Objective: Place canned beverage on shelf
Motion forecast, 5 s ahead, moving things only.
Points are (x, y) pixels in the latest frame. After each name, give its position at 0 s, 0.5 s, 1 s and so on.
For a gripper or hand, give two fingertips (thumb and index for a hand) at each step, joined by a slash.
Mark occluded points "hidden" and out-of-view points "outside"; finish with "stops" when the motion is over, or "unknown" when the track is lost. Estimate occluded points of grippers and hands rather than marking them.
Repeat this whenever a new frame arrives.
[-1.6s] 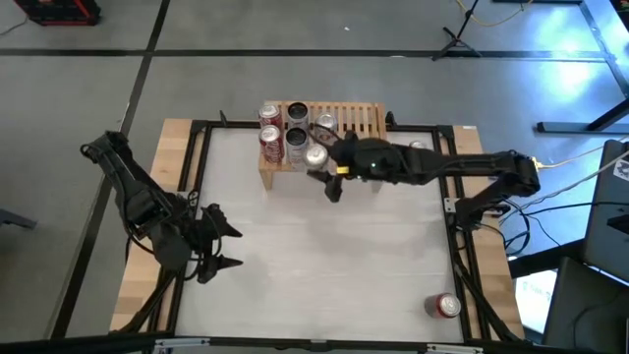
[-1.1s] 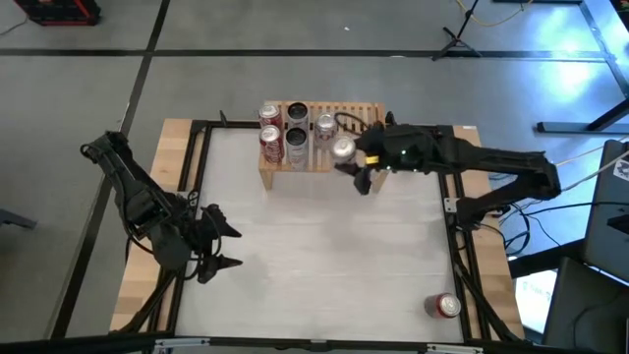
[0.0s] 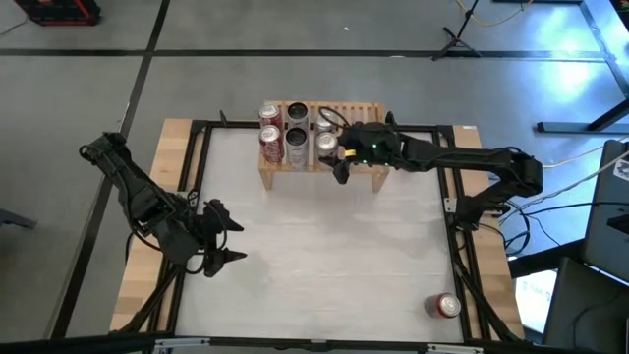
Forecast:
robot's left gripper: (244, 231)/(247, 255) (244, 231)/(247, 255) (244, 231)/(247, 255) (244, 231)/(247, 255) (244, 230)/(247, 255) (245, 226)/(249, 251) (247, 222)/(251, 247) (247, 221)/(252, 245) stops
robot's right gripper: (320, 157)/(328, 142) (317, 159)/(326, 142) (314, 153)/(324, 133) (325, 137)/(335, 113) (381, 126)/(394, 104) (417, 126)/(436, 113) (412, 142)/(431, 132) (409, 149)/(427, 139) (409, 159)/(427, 151) (415, 150)/(429, 144) (426, 134)/(442, 128)

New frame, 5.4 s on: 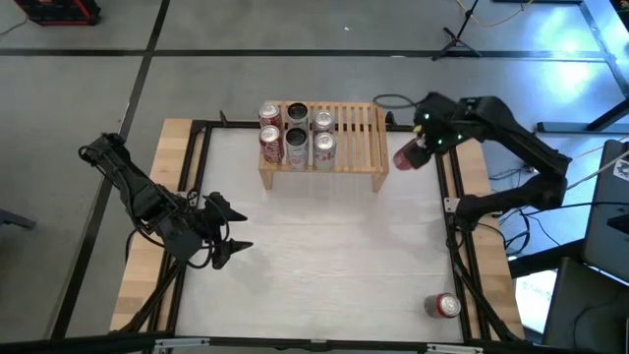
red soda can: (408, 155) (369, 198) (339, 232) (334, 239) (333, 241) (333, 241) (333, 241) (333, 242) (333, 244) (332, 247) (331, 251)
robot's left gripper: (248, 220)/(253, 244) (248, 221)/(251, 246) (246, 223)/(250, 249) (247, 223)/(250, 248) (247, 221)/(251, 247) (258, 222)/(263, 247) (289, 232)/(300, 252) (312, 250)/(325, 266) (309, 238)/(324, 251) (301, 242)/(316, 256) (302, 243)/(317, 258)
robot's right gripper: (412, 157)/(426, 149) (387, 196)/(397, 184) (346, 239)/(352, 223) (337, 249)/(343, 231) (335, 251)/(341, 230) (356, 254)/(359, 231) (356, 257)/(358, 236) (344, 236)/(350, 217) (339, 239)/(344, 220) (347, 262)/(347, 241) (331, 264)/(329, 243)

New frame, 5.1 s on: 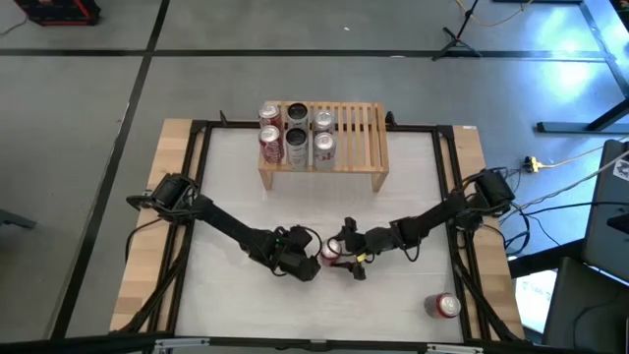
red soda can: (331, 252) (332, 244) (355, 173) (356, 136) (351, 133) stops
robot's left gripper: (302, 243)/(317, 258) (290, 242)/(303, 259) (274, 216)/(284, 237) (275, 201)/(285, 222) (276, 194)/(288, 213) (276, 193)/(288, 212) (276, 195)/(288, 214) (277, 196)/(288, 216) (294, 212)/(300, 236) (313, 245)/(320, 268) (322, 259)/(329, 283)
robot's right gripper: (330, 266)/(327, 244) (331, 255)/(329, 239) (350, 187)/(355, 171) (351, 142)/(359, 130) (344, 144)/(351, 130) (344, 144)/(353, 125) (347, 123)/(358, 103) (373, 161)/(376, 141) (412, 249)/(415, 225) (448, 300)/(454, 275) (447, 307)/(458, 284)

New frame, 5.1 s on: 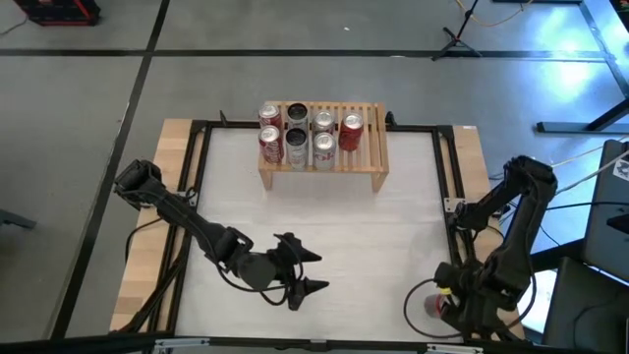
red soda can: (442, 306) (442, 306) (432, 303) (404, 274) (382, 252) (377, 250) (374, 250) (374, 250) (374, 249) (374, 248) (366, 250)
human hand: outside outside outside outside outside outside outside outside outside (146, 5)/(142, 12) (240, 10)/(235, 19)
robot's left gripper: (322, 259)/(328, 283) (322, 262)/(328, 286) (318, 261)/(324, 285) (299, 243)/(307, 265) (300, 238)/(306, 263) (300, 240)/(305, 265) (300, 242)/(304, 267) (303, 243)/(308, 267) stops
robot's right gripper: (446, 310)/(457, 287) (442, 314)/(454, 292) (436, 312)/(447, 296) (396, 280)/(411, 271) (374, 249)/(391, 243) (366, 251)/(388, 243) (385, 241)/(402, 227) (404, 265)/(413, 246) (388, 262)/(392, 241) (380, 261)/(383, 239) (360, 261)/(362, 242)

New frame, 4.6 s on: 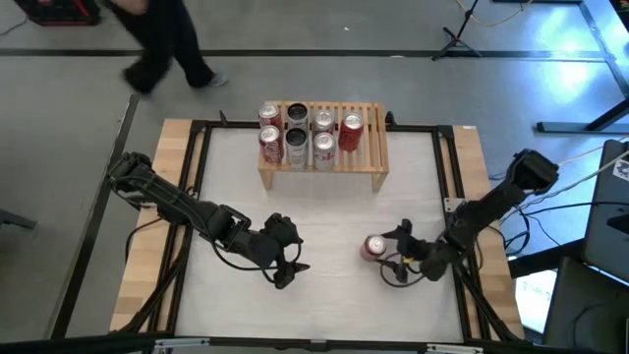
red soda can: (374, 248) (365, 251) (358, 198) (362, 155) (358, 154) (353, 152) stops
human hand: (146, 5)/(142, 12) (263, 12)/(258, 21) (357, 45)/(350, 54) (445, 90)/(437, 96) (625, 132)/(617, 137) outside outside outside outside outside outside
robot's left gripper: (303, 243)/(309, 266) (302, 242)/(311, 262) (286, 218)/(285, 244) (277, 211)/(275, 237) (279, 199)/(281, 224) (280, 199)/(281, 224) (280, 199)/(281, 224) (280, 200)/(281, 224) (280, 200)/(281, 225) (280, 202)/(280, 226) (261, 183)/(263, 197)
robot's right gripper: (375, 260)/(379, 238) (356, 261)/(358, 243) (346, 212)/(352, 194) (349, 163)/(357, 149) (346, 160)/(354, 146) (340, 158)/(349, 144) (338, 157)/(347, 143) (337, 158)/(349, 140) (336, 146)/(347, 129) (340, 141)/(349, 122) (338, 183)/(339, 173)

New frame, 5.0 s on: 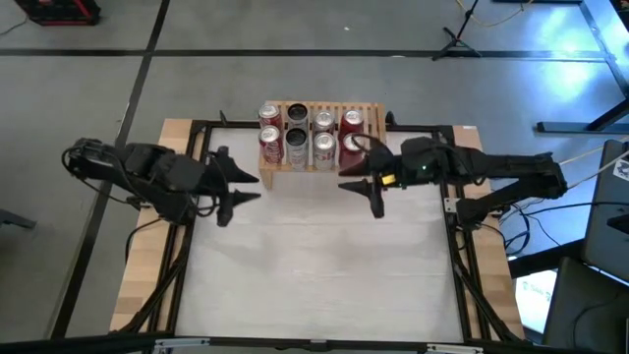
robot's left gripper: (261, 183)/(263, 197) (248, 185)/(248, 185) (247, 187)/(247, 187) (248, 200)/(248, 200) (241, 198)/(241, 198) (237, 196)/(237, 196) (243, 209)/(243, 209) (248, 210)/(248, 210) stops
robot's right gripper: (338, 183)/(339, 173) (354, 182)/(354, 181) (368, 185)/(368, 184) (378, 195)/(378, 194) (395, 196)/(395, 195) (399, 202)/(399, 201) (397, 201)/(397, 200) (396, 212)/(395, 211) (399, 225)/(399, 223) (395, 211)/(395, 210) (395, 208)/(395, 207)

